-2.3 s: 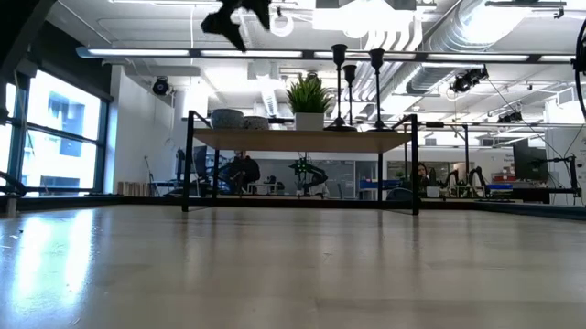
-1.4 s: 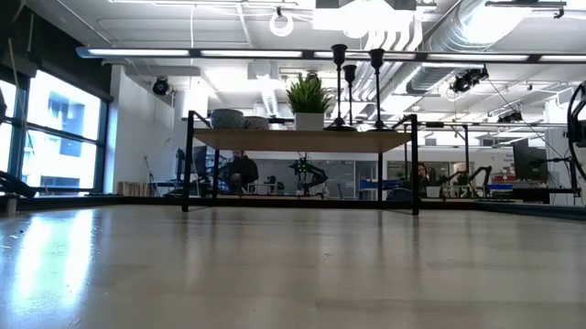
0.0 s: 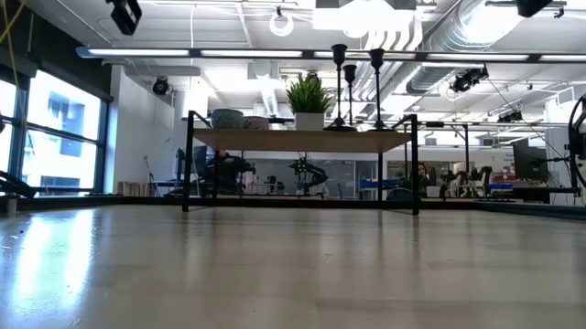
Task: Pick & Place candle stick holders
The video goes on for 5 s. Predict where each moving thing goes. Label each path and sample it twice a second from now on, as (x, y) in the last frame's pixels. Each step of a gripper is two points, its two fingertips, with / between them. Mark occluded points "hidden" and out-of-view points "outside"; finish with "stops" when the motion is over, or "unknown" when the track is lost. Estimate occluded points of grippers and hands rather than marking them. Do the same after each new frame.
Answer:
robot's left gripper: outside outside (151, 3)/(151, 3) (148, 26)/(148, 26) (147, 39)/(147, 39) (148, 40)/(148, 40) (155, 50)/(155, 50) (157, 55)/(157, 55) (156, 50)/(156, 50) (156, 58)/(156, 58) (154, 71)/(154, 71)
robot's right gripper: outside outside outside outside (532, 22)/(532, 22) (523, 49)/(523, 49) (488, 59)/(488, 59) (466, 71)/(466, 71) (457, 83)/(457, 83) (455, 90)/(455, 91) (455, 92)/(455, 92)

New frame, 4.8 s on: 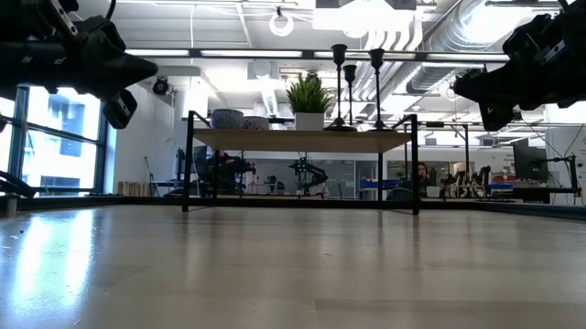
robot's left gripper: (155, 65)/(155, 65) (155, 69)/(155, 69) (142, 39)/(142, 39) (119, 15)/(119, 15) (134, 22)/(134, 22) (139, 34)/(139, 34) (142, 76)/(142, 76) (142, 74)/(142, 74) (141, 73)/(141, 73) (141, 76)/(141, 76) (145, 83)/(145, 83)

